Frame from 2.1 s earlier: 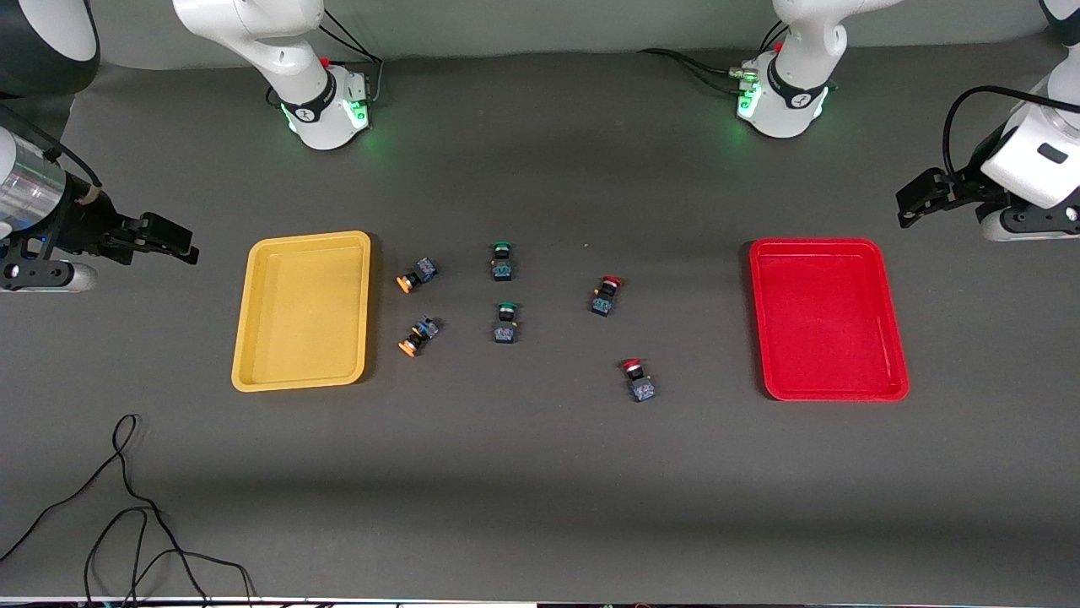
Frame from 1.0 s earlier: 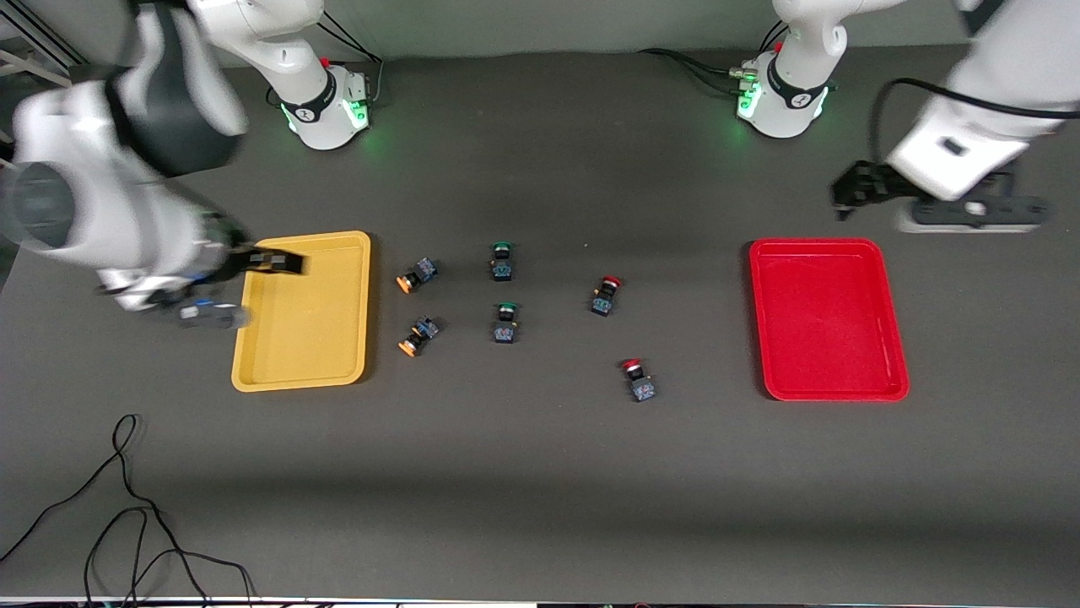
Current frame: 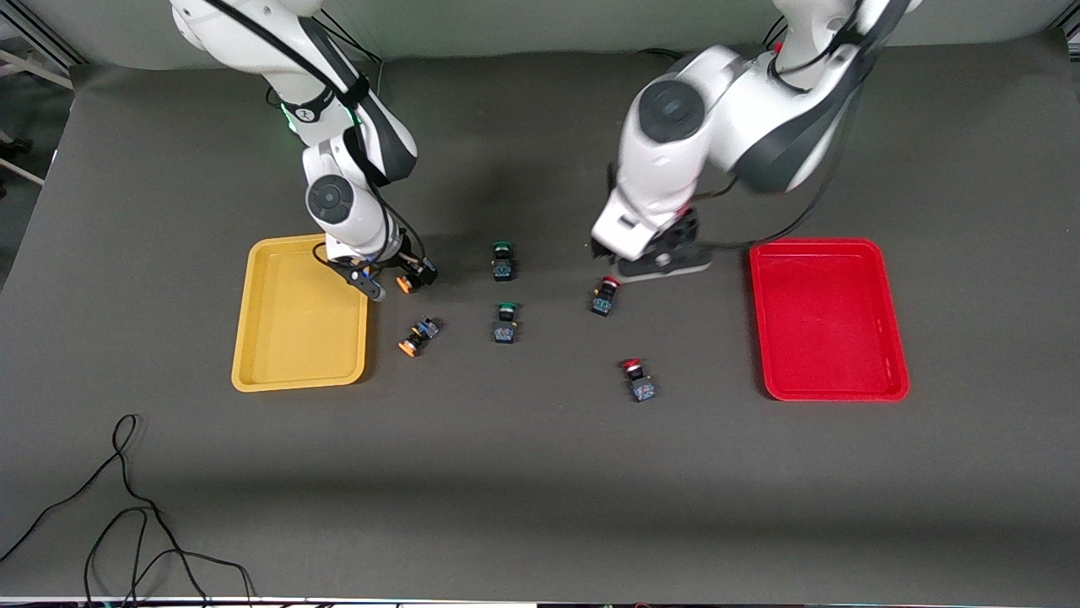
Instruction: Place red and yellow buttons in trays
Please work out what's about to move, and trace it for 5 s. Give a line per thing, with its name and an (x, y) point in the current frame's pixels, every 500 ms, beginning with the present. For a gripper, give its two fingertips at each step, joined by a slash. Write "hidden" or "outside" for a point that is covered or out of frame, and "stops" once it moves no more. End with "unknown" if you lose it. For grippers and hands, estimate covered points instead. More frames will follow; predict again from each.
yellow push button: (417, 274) (417, 276) (366, 271) (304, 264) (299, 268) (304, 272) hidden hidden hidden (304, 272) (304, 272)
yellow push button: (418, 336) (418, 336) (418, 336) (418, 336) (418, 336) (418, 336) (418, 336) (403, 331) (367, 323) (332, 320) (322, 319)
red push button: (604, 296) hidden hidden hidden hidden hidden hidden hidden hidden (812, 285) (812, 285)
robot's left gripper: (614, 260)/(669, 251) (575, 298)/(620, 296) (577, 299)/(620, 298) (578, 295)/(614, 294) (586, 298)/(605, 298) (642, 312)/(663, 310) (776, 281)/(804, 279) (818, 282)/(841, 280) (793, 279)/(814, 278) (799, 286)/(831, 285) (818, 286)/(868, 283)
robot's right gripper: (396, 254)/(427, 277) (412, 264)/(430, 278) (380, 255)/(394, 266) (301, 250)/(313, 261) (291, 256)/(313, 273) (320, 283)/(355, 305) (401, 317)/(431, 338) (413, 331)/(424, 339) (323, 316)/(335, 324) (309, 314)/(325, 324) (221, 303)/(264, 318)

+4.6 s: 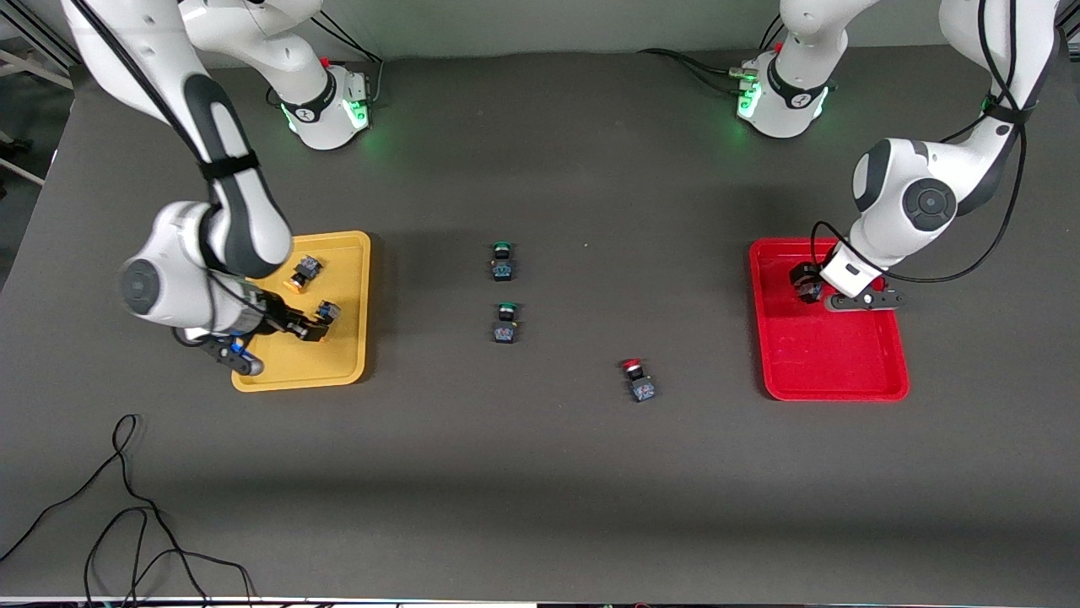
red push button: (640, 380) (640, 380) (640, 380) (640, 380) hidden hidden hidden hidden hidden hidden (858, 329)
robot's left gripper: (799, 287)/(839, 284) (823, 287)/(879, 285) (757, 311)/(820, 313) (639, 356)/(690, 354) (622, 373)/(667, 369) (613, 369)/(650, 364) (632, 375)/(651, 372) (722, 332)/(748, 329) (847, 282)/(875, 280) (849, 297)/(872, 296) (840, 318)/(860, 319)
robot's right gripper: (300, 316)/(323, 329) (192, 285)/(241, 296) (144, 239)/(201, 240) (163, 243)/(223, 239) (165, 253)/(225, 250) (164, 259)/(224, 255) stops

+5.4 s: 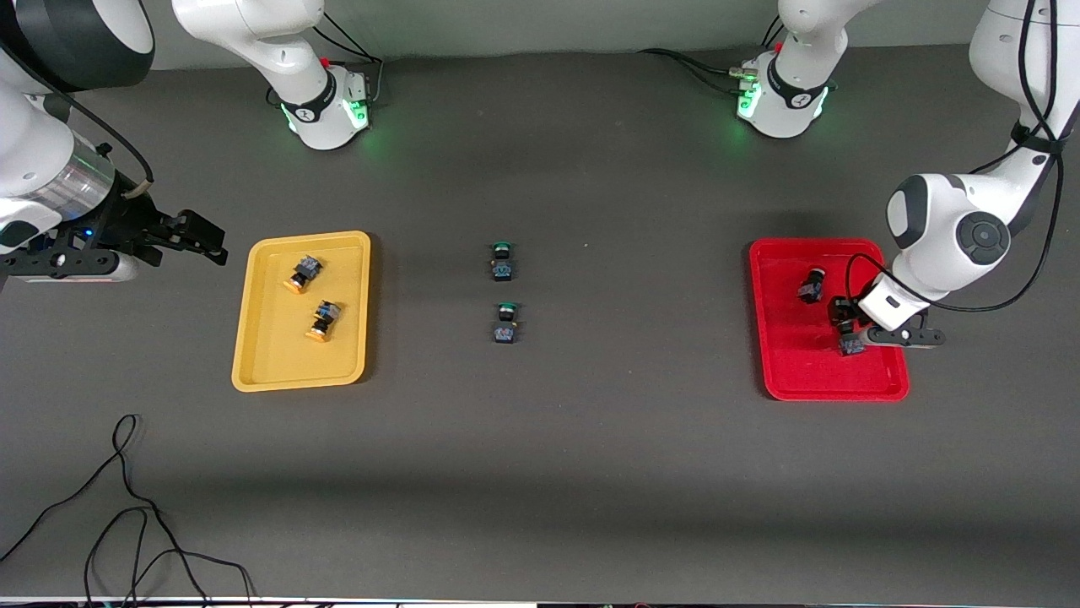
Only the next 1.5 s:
robot's left gripper: (835, 323)/(860, 323) (856, 318)/(908, 321) (910, 308)/(977, 310) (950, 293)/(1027, 294)

